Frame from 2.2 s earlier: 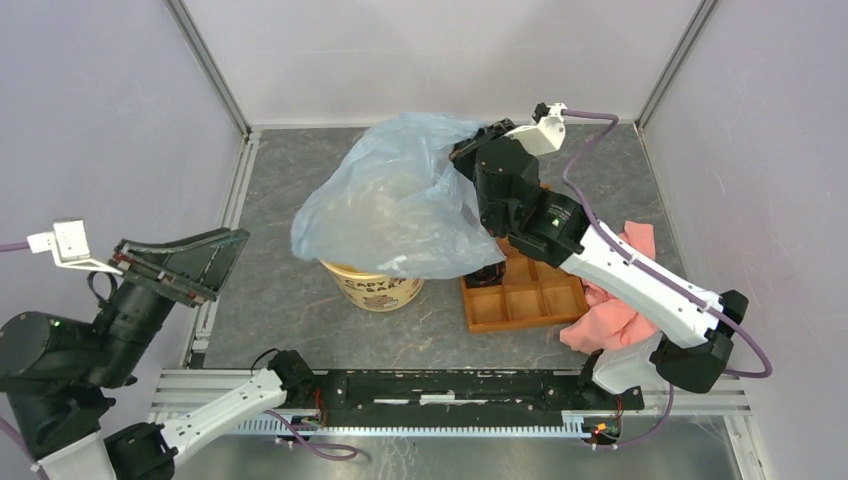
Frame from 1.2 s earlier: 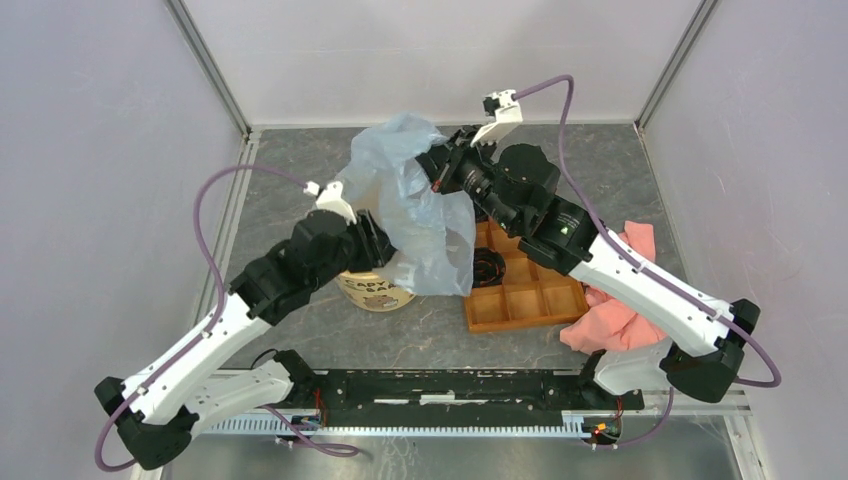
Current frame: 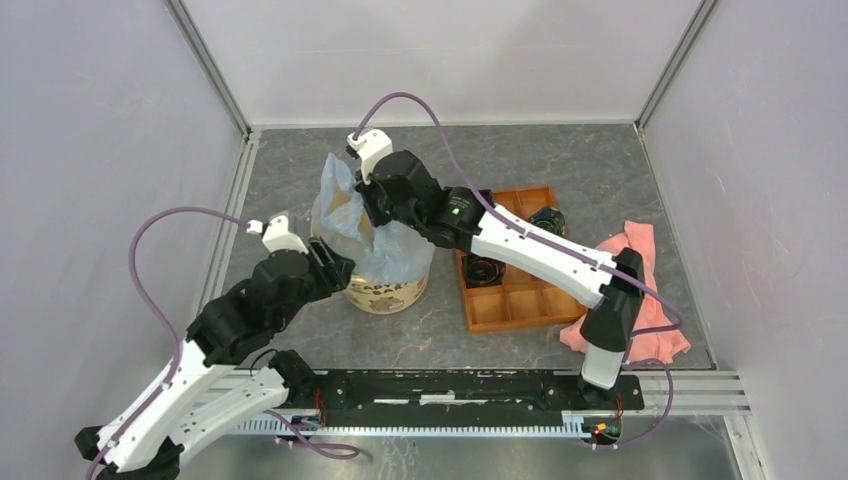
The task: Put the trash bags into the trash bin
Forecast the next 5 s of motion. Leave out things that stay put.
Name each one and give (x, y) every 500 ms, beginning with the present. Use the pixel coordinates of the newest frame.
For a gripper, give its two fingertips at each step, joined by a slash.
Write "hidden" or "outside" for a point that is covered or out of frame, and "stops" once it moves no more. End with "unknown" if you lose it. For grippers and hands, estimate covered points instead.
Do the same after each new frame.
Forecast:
translucent blue trash bag: (372, 228) (395, 207) (402, 219) (407, 227) (405, 226) (399, 222) (393, 219) (391, 219) (391, 219) (389, 217) (385, 214)
yellow trash bin: (375, 247) (396, 230) stops
robot's left gripper: (331, 268)/(353, 261) (336, 253)/(368, 246) (341, 238)/(368, 233) (346, 233)/(354, 231) (345, 238)/(348, 238) (341, 241)/(344, 240) (330, 251)/(338, 248) (300, 260)/(324, 254) (343, 256)/(360, 252) (334, 273)/(334, 273) (318, 252)/(318, 252)
robot's right gripper: (363, 199)/(363, 199) (370, 186)/(390, 167) (375, 236)/(396, 192) (415, 235)/(440, 190) (420, 228)/(448, 182) (418, 205)/(427, 193) (388, 178)/(388, 177) (378, 167)/(378, 167) (377, 163)/(377, 162) (402, 156)/(403, 155) (403, 174)/(416, 163)

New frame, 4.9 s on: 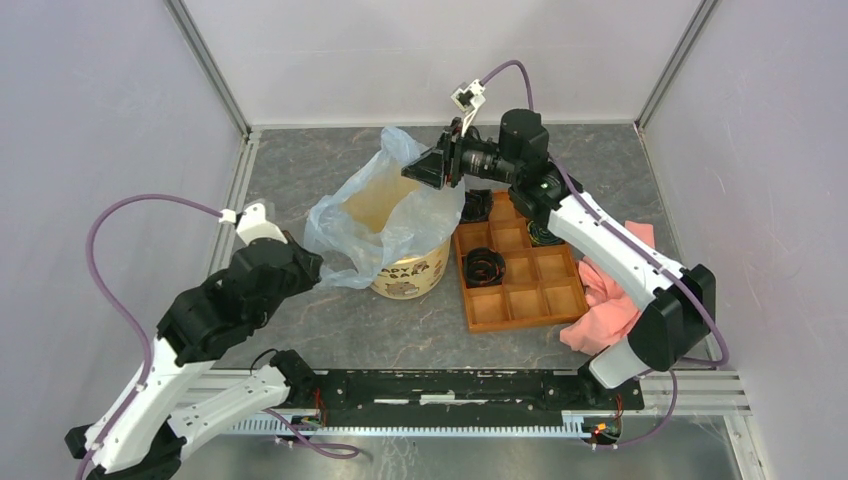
translucent blue trash bag: (384, 216) (392, 202) (391, 202) (390, 214) (401, 217) (400, 222) (400, 227) (395, 225) (387, 218) (375, 210) (373, 208)
yellow trash bin: (399, 229) (399, 229) (399, 229) (406, 233) (415, 238) (412, 239) (410, 240) (401, 237) (385, 231) (372, 225) (368, 223)
robot's left gripper: (320, 257)/(320, 257) (338, 234)/(338, 234) (339, 241)/(339, 241) (347, 237)/(347, 237) (349, 237)/(349, 237) (355, 249)/(355, 249) (346, 263)/(360, 258) (369, 291)/(390, 279) (355, 278)/(366, 272) (319, 263)/(328, 259) (301, 270)/(301, 270)
robot's right gripper: (404, 170)/(410, 164) (430, 174)/(459, 146) (423, 186)/(453, 164) (395, 229)/(403, 224) (425, 201)/(452, 183) (416, 226)/(446, 200) (427, 190)/(458, 177) (436, 198)/(468, 187) (426, 197)/(433, 194) (437, 180)/(437, 180) (448, 162)/(448, 162)

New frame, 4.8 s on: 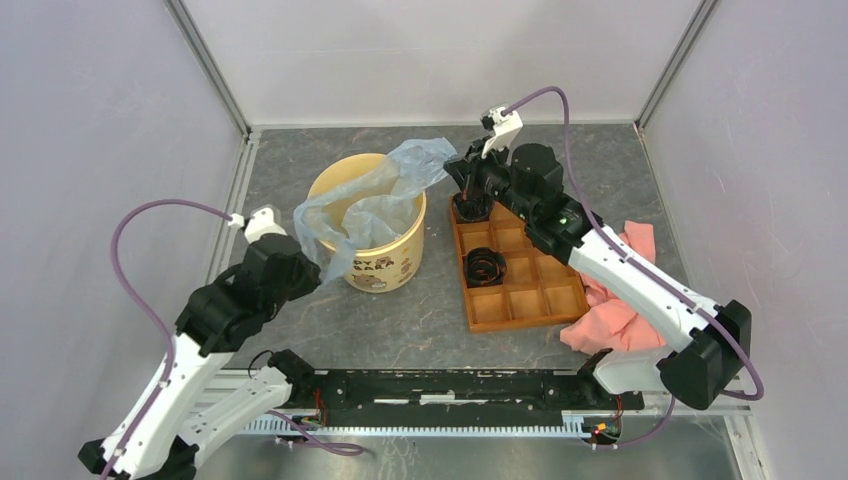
translucent blue trash bag: (372, 208) (374, 207) (371, 216) (377, 215) (377, 213) (372, 210) (372, 210) (372, 210) (383, 206) (391, 204) (391, 204)
yellow trash bin: (368, 223) (368, 223) (368, 223) (368, 223) (368, 223) (368, 223) (368, 223) (368, 223) (380, 220) (388, 219) (388, 219)
robot's left gripper: (314, 268)/(316, 267) (281, 275)/(281, 275) (277, 281)/(277, 281) (327, 278)/(327, 278) (339, 284)/(339, 284) (316, 270)/(340, 253) (281, 218)/(322, 201) (302, 180)/(332, 161) (329, 216)/(349, 194) (304, 201)/(329, 186) (352, 209)/(387, 203)
robot's right gripper: (446, 164)/(446, 164) (463, 160)/(463, 160) (471, 179)/(473, 179) (438, 211)/(463, 195) (422, 197)/(448, 196) (402, 164)/(428, 155) (418, 190)/(444, 175) (420, 201)/(443, 190) (401, 180)/(424, 175) (431, 175)/(462, 161) (404, 215)/(433, 193)

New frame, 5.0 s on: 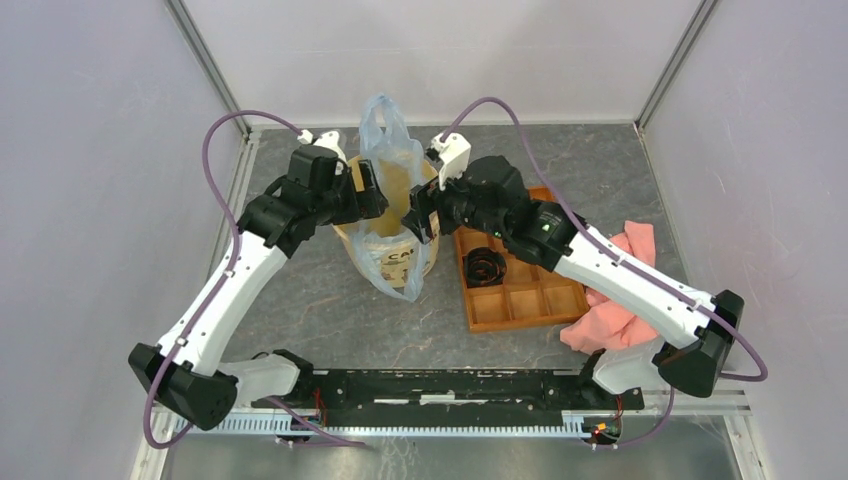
translucent blue trash bag: (391, 204) (393, 204) (389, 194) (383, 196) (377, 211) (380, 217) (382, 214) (379, 210) (379, 204) (383, 194) (384, 195)
robot's left gripper: (350, 208)/(384, 202) (345, 216)/(378, 210) (352, 215)/(352, 215) (317, 235)/(317, 235) (333, 242)/(333, 242) (326, 245)/(330, 243) (299, 251)/(333, 237) (302, 225)/(333, 212) (307, 201)/(316, 197) (311, 185)/(311, 185) (318, 193)/(318, 193)
robot's right gripper: (404, 217)/(433, 196) (417, 218)/(434, 206) (440, 207)/(440, 207) (455, 217)/(458, 216) (453, 221)/(471, 209) (453, 211)/(458, 207) (465, 221)/(492, 195) (414, 202)/(438, 167) (434, 157)/(435, 156) (443, 137)/(443, 137) (435, 155)/(437, 153)

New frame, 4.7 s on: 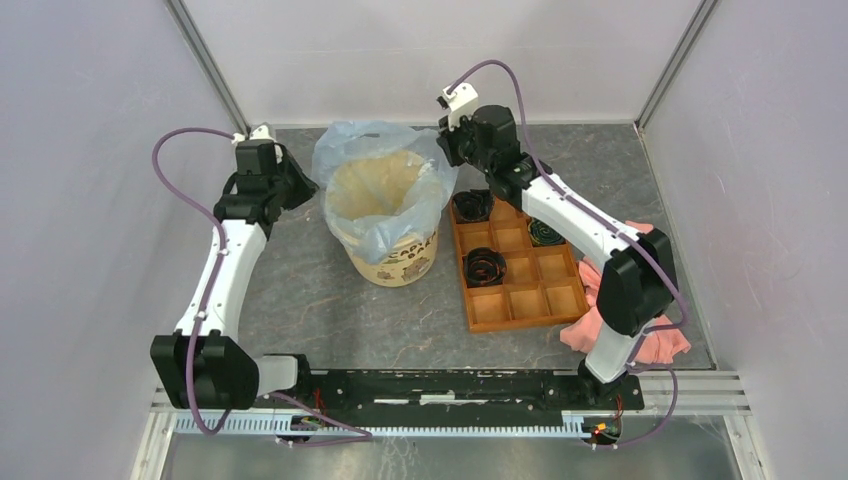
translucent blue trash bag: (383, 190) (384, 201) (385, 208) (386, 214) (384, 214) (384, 215) (386, 219) stops
robot's left gripper: (315, 186)/(315, 186) (323, 208)/(323, 208) (322, 229)/(322, 229) (325, 242)/(325, 242) (328, 245)/(328, 245) (328, 246)/(328, 246) (329, 243)/(329, 243) (325, 246)/(325, 246) (280, 218)/(305, 203) (390, 201)/(410, 200) (394, 220)/(409, 220)
robot's right gripper: (438, 139)/(440, 138) (439, 172)/(442, 170) (446, 181)/(469, 167) (436, 198)/(466, 172) (404, 248)/(429, 227) (422, 256)/(422, 256) (424, 285)/(424, 285) (427, 281)/(427, 281) (429, 286)/(443, 275) (450, 274)/(472, 257) (446, 295)/(462, 283)

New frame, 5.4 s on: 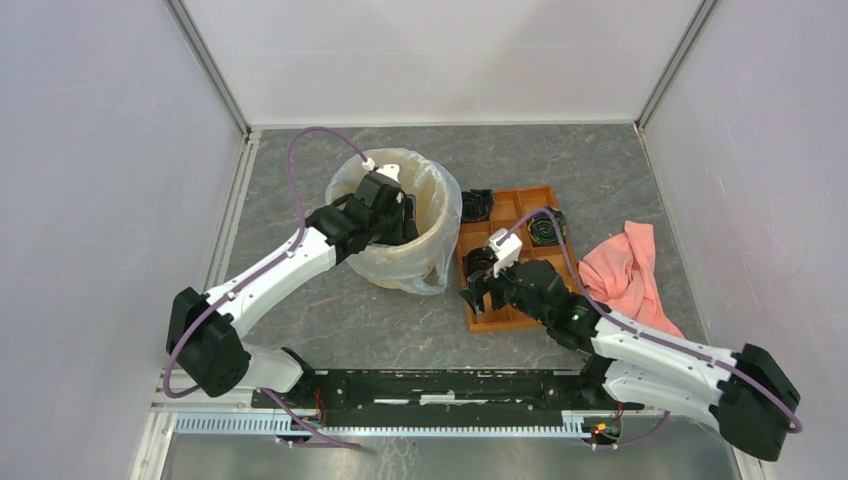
robot's left gripper: (391, 235)/(416, 235) (363, 189)/(397, 188) (367, 178)/(377, 176) (377, 179)/(392, 178) (411, 199)/(415, 199) (385, 201)/(407, 198) (386, 222)/(411, 219) (386, 234)/(416, 229) (384, 207)/(418, 200) (361, 199)/(396, 194) (343, 206)/(378, 203)
robot's right gripper: (459, 290)/(485, 270) (436, 279)/(461, 254) (437, 273)/(442, 268) (434, 272)/(440, 267) (433, 272)/(439, 267) (432, 272)/(439, 267) (432, 273)/(439, 268) (430, 273)/(438, 267) (432, 275)/(454, 259) (450, 250)/(481, 229) (436, 148)/(464, 141)

